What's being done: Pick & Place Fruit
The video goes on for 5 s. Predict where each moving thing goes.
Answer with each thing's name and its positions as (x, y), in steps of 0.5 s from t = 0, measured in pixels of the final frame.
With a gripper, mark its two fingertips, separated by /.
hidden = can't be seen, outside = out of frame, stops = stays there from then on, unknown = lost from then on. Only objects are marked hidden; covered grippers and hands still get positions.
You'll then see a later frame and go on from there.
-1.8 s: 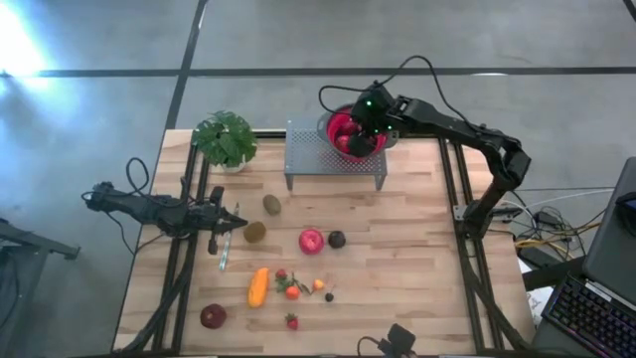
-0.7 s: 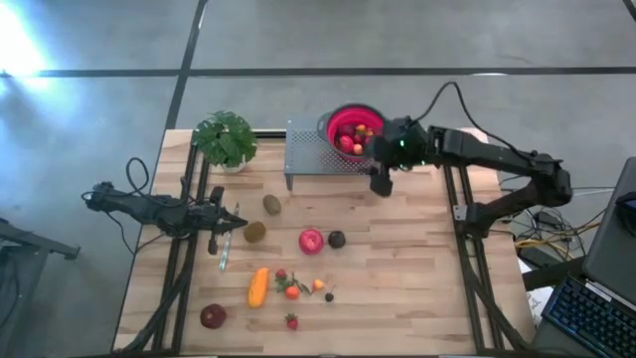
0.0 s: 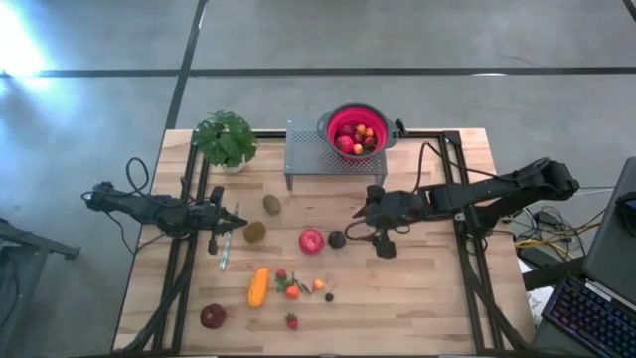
dark plum: (337, 240) (337, 240) (337, 240) (337, 240) (337, 240) (340, 238) (343, 236) (347, 219) (351, 178) (356, 138) (359, 124)
robot's right gripper: (355, 238)/(353, 219) (350, 249)/(347, 225) (337, 257)/(335, 235) (333, 254)/(333, 231) (334, 251)/(334, 229) (334, 251)/(335, 229) (334, 249)/(335, 232) (342, 240)/(341, 223) (347, 162)/(353, 143) (354, 124)/(363, 110) (349, 127)/(357, 115)

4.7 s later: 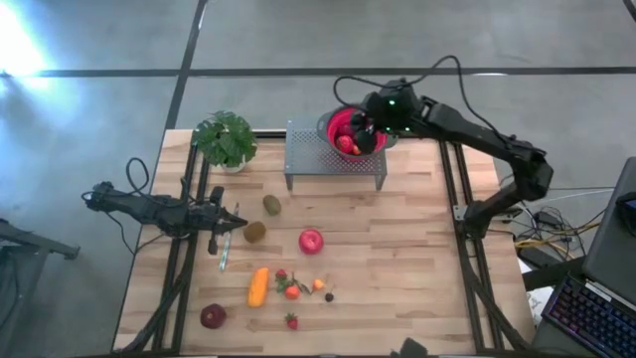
dark plum: (358, 121) (360, 126) (363, 131) stops
robot's right gripper: (349, 127)/(358, 113) (348, 130)/(357, 116) (349, 128)/(361, 111) (345, 145)/(354, 125) (346, 216)/(345, 197) (349, 269)/(344, 253) (348, 293)/(341, 277) (337, 305)/(331, 290) (330, 309)/(324, 296) (332, 304)/(329, 297) (339, 297)/(336, 290)

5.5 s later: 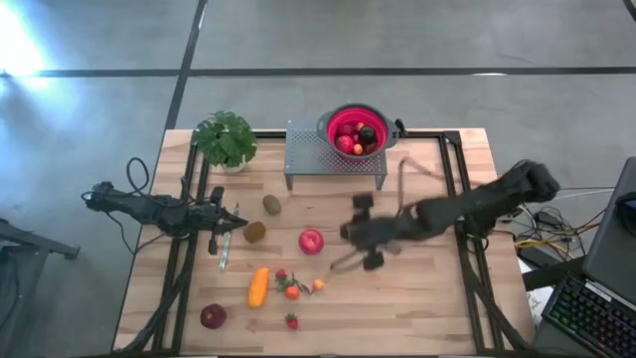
dark cherry: (343, 233) (357, 134) (349, 126) (350, 128) (352, 133) (354, 137) stops
robot's right gripper: (342, 235)/(341, 226) (355, 141)/(357, 133) (346, 126)/(349, 120) (342, 131)/(345, 125) (344, 130)/(350, 119) (359, 120)/(366, 108) (384, 164)/(386, 158) (406, 191)/(406, 190) (414, 199)/(414, 199) stops

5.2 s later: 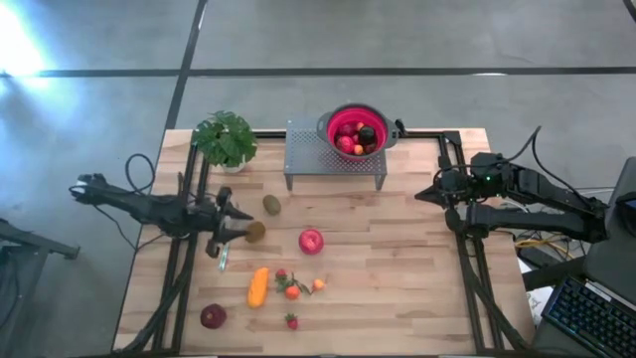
red strawberry: (281, 275) (281, 275) (281, 275) hidden hidden hidden hidden hidden (332, 180) (336, 124) (343, 126)
robot's left gripper: (257, 222)/(254, 235) (278, 238)/(275, 253) (290, 261)/(285, 275) (287, 273)/(282, 287) (287, 275)/(283, 288) (284, 277)/(283, 280) (285, 268)/(285, 268) (300, 241)/(300, 242) (342, 181)/(342, 181) (346, 121)/(346, 121) (349, 121)/(349, 123)

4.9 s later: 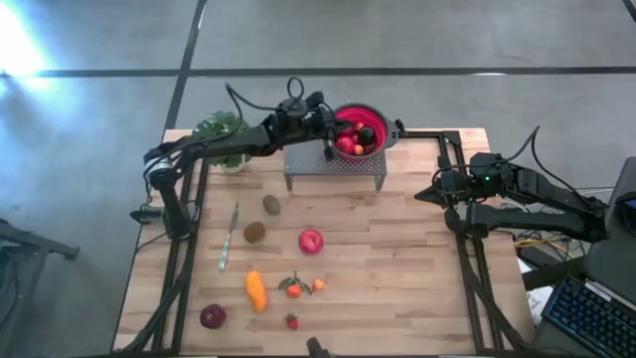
robot's left gripper: (350, 121)/(350, 122) (348, 123)/(349, 128) (334, 128)/(336, 138) (313, 176)/(313, 185) (292, 234)/(291, 242) (289, 267)/(288, 274) (294, 277)/(290, 292) (288, 290)/(281, 308) (292, 282)/(289, 300) (297, 279)/(295, 296) (297, 283)/(295, 296)

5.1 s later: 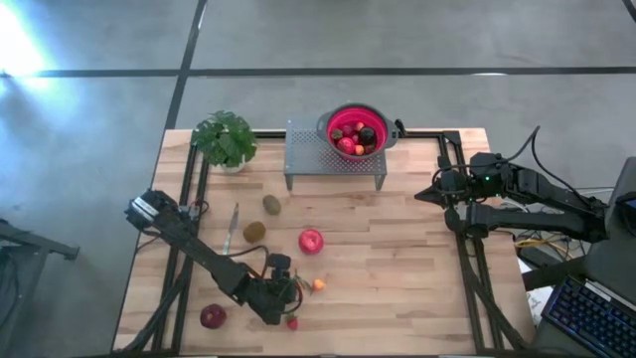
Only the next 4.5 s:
tangerine with leaves: (294, 288) (295, 288) (316, 259) (329, 208) (342, 157) (353, 117) (353, 123) (353, 128) stops
robot's left gripper: (297, 283)/(295, 295) (297, 285)/(295, 292) (316, 255)/(316, 262) (350, 164)/(352, 172) (343, 108)/(346, 116) (349, 117)/(351, 124) (350, 121)/(352, 128) (346, 113)/(351, 126) (346, 122)/(348, 137) (329, 185)/(326, 199)

